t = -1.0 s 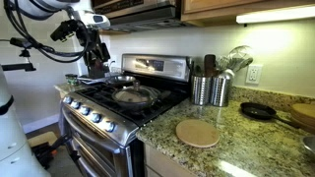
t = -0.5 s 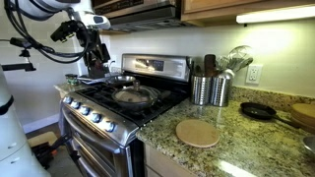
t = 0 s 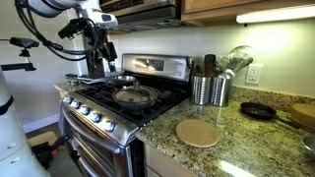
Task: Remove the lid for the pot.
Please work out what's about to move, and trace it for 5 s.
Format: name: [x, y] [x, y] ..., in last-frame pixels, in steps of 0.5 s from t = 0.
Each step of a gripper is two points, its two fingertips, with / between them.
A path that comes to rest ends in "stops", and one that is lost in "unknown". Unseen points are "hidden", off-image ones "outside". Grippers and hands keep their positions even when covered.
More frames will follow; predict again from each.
shiny metal lid with knob: [136, 94] [136, 94] [136, 94] [136, 94] [136, 94] [136, 94] [136, 94] [136, 94] [136, 94] [137, 94] [147, 87]
gripper: [114, 72]/[102, 74] [134, 69]/[120, 71] [143, 74]/[129, 75] [143, 75]/[129, 75] [144, 76]/[131, 77] [146, 81]/[133, 81] [145, 83]/[132, 82] [144, 85]/[133, 84] [143, 86]/[134, 85] [141, 87]/[135, 87] [142, 81]/[137, 81]

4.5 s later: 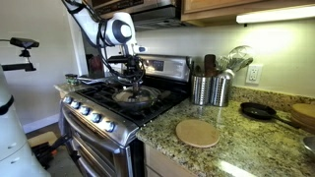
shiny metal lid with knob: [136, 94] [147, 87] [158, 80] [169, 74] [186, 87] [203, 101] [207, 110] [203, 118] [201, 124] [199, 129] [199, 132]
gripper: [141, 87]/[135, 87] [142, 82]/[137, 82] [152, 69]/[146, 70] [171, 64]/[165, 65] [192, 70]/[185, 71] [205, 87]/[197, 86] [216, 106]/[208, 104] [208, 110]/[201, 107] [201, 114]/[194, 110] [199, 116]/[193, 113] [200, 125]/[194, 121]

